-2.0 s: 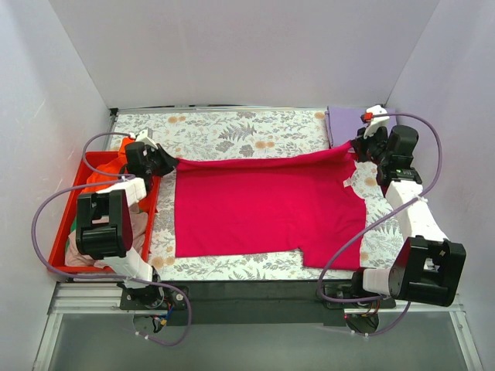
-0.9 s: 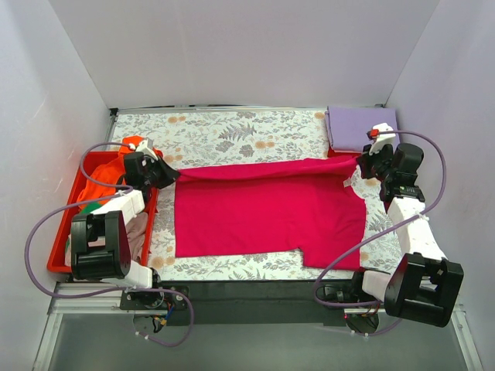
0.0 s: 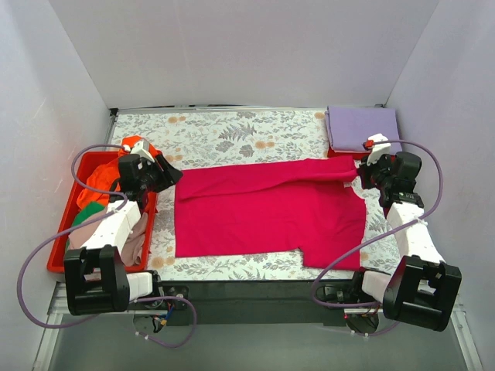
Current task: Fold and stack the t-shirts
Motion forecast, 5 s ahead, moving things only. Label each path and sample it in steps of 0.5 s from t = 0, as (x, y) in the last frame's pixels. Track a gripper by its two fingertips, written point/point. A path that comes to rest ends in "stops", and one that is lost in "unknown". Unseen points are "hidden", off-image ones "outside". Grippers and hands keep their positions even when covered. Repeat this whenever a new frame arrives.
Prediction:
robot's left gripper: (172, 178)/(182, 173) (171, 178)/(181, 174) (172, 183)/(183, 180) (173, 184)/(184, 182) (174, 184)/(185, 182) (174, 184)/(185, 182) (174, 184)/(185, 182) (174, 184)/(185, 182) (183, 196)/(189, 193) (185, 203)/(192, 199) (182, 199)/(185, 197)
robot's right gripper: (358, 169)/(358, 169) (349, 200)/(353, 196) (334, 180)/(343, 169) (319, 180)/(326, 174) (318, 180)/(323, 177) (322, 180)/(322, 180) (298, 208)/(299, 206) (308, 193)/(314, 184) (347, 168)/(357, 165) (346, 165)/(356, 164) (347, 165)/(353, 164)

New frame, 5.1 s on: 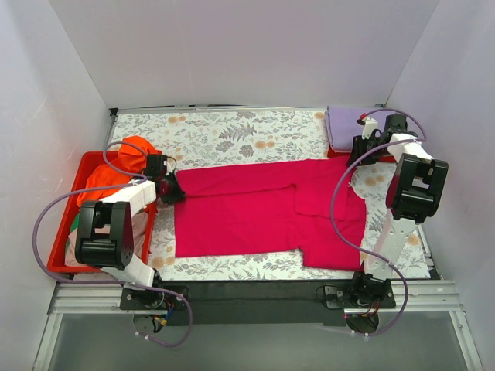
magenta t-shirt: (272, 211) (272, 211) (273, 210) (274, 209) (276, 208) (280, 199) (284, 186) stops
robot's left gripper: (182, 199)/(185, 198) (181, 198)/(183, 197) (181, 198)/(182, 197) (181, 198)/(182, 197) (181, 198)/(182, 198) (185, 191)/(186, 190) (189, 182)/(190, 181) (189, 178)/(197, 174) (177, 158)/(191, 155) (201, 213)/(210, 209) (200, 222)/(209, 218)
robot's right gripper: (348, 165)/(352, 164) (346, 165)/(354, 164) (346, 164)/(358, 162) (351, 164)/(351, 164) (357, 153)/(357, 153) (359, 140)/(359, 140) (360, 121)/(360, 121) (356, 118)/(365, 116) (356, 133)/(370, 124) (329, 219)/(333, 206) (340, 231)/(345, 218)

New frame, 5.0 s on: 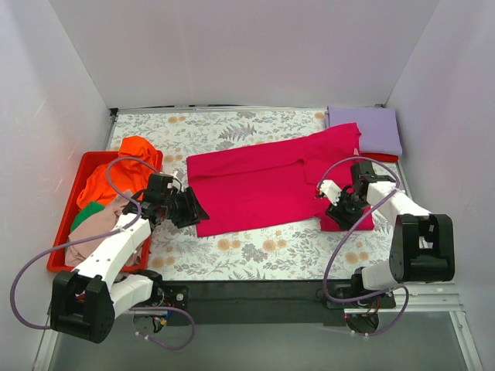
robot's left gripper: (200, 221)/(209, 217) (199, 217)/(209, 213) (199, 213)/(209, 209) (201, 216)/(210, 212) (201, 218)/(210, 214) (201, 218)/(210, 214) (201, 223)/(210, 218) (196, 239)/(205, 231) (192, 239)/(199, 232) (198, 233)/(199, 231) (196, 220)/(197, 219)
robot's right gripper: (342, 228)/(347, 216) (342, 199)/(343, 197) (322, 171)/(333, 155) (342, 184)/(348, 171) (340, 176)/(345, 166) (342, 173)/(342, 172) (345, 170)/(345, 170) (344, 168)/(344, 168) (343, 170)/(343, 170) (345, 168)/(345, 168) (347, 154)/(347, 154)

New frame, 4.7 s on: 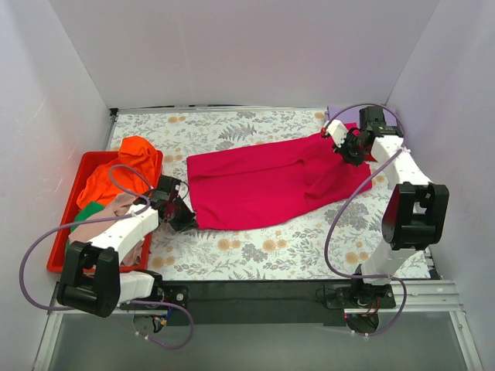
magenta t-shirt: (279, 178) (280, 174) (281, 170) (282, 169) stops
robot's left gripper: (196, 226)/(197, 225) (194, 218)/(195, 216) (189, 211)/(191, 210) (188, 206)/(190, 205) (190, 196)/(191, 195) (190, 192)/(191, 191) (189, 193)/(191, 192) (188, 192)/(190, 191) (187, 192)/(189, 190) (168, 173)/(187, 159) (170, 188)/(190, 177)
robot's right gripper: (346, 161)/(346, 161) (350, 151)/(350, 151) (355, 143)/(355, 143) (354, 135)/(354, 135) (353, 131)/(353, 131) (353, 129)/(353, 129) (352, 128)/(352, 128) (350, 124)/(350, 124) (343, 124)/(343, 124) (327, 130)/(338, 125) (315, 150)/(320, 143)

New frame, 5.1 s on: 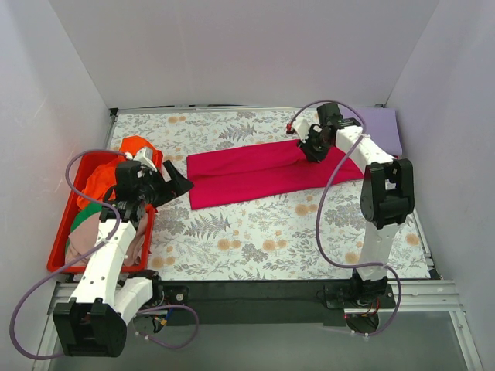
magenta t-shirt: (282, 166) (282, 166) (282, 166) (280, 170) (269, 197) (258, 225) (257, 226) (257, 226) (252, 225) (224, 216) (221, 214)
robot's left gripper: (174, 193)/(193, 184) (172, 195)/(191, 185) (157, 182)/(177, 172) (158, 186)/(178, 176) (161, 187)/(181, 177) (188, 187)/(203, 178) (251, 173)/(266, 172) (274, 175)/(281, 175) (265, 178)/(267, 178) (210, 162)/(219, 157) (178, 128)/(199, 122)
robot's right gripper: (309, 161)/(311, 158) (266, 210)/(264, 192) (239, 207)/(237, 191) (239, 198)/(239, 198) (239, 248)/(239, 248) (261, 243)/(254, 221) (332, 190)/(347, 174) (334, 195)/(348, 184) (334, 195)/(349, 184) (326, 198)/(340, 188) (280, 174)/(293, 168)

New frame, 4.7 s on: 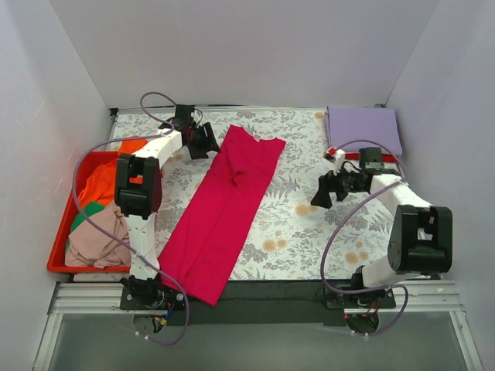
magenta t-shirt: (221, 214) (221, 214) (229, 206) (247, 188) (256, 181) (258, 186) (263, 194) stops
robot's left gripper: (208, 157)/(220, 151) (174, 142)/(195, 136) (175, 170)/(195, 163) (186, 190)/(204, 182) (205, 228)/(220, 220) (218, 241)/(219, 240) (231, 257)/(242, 254) (208, 196)/(233, 196) (186, 190)/(212, 194) (183, 192)/(209, 195) (182, 192)/(208, 195)
robot's right gripper: (311, 201)/(324, 190) (275, 170)/(287, 168) (275, 164)/(275, 164) (301, 129)/(312, 129) (295, 184)/(305, 172) (295, 237)/(294, 215) (301, 257)/(295, 234) (276, 166)/(281, 158) (264, 153)/(274, 152) (260, 151)/(267, 152) (260, 153)/(261, 153)

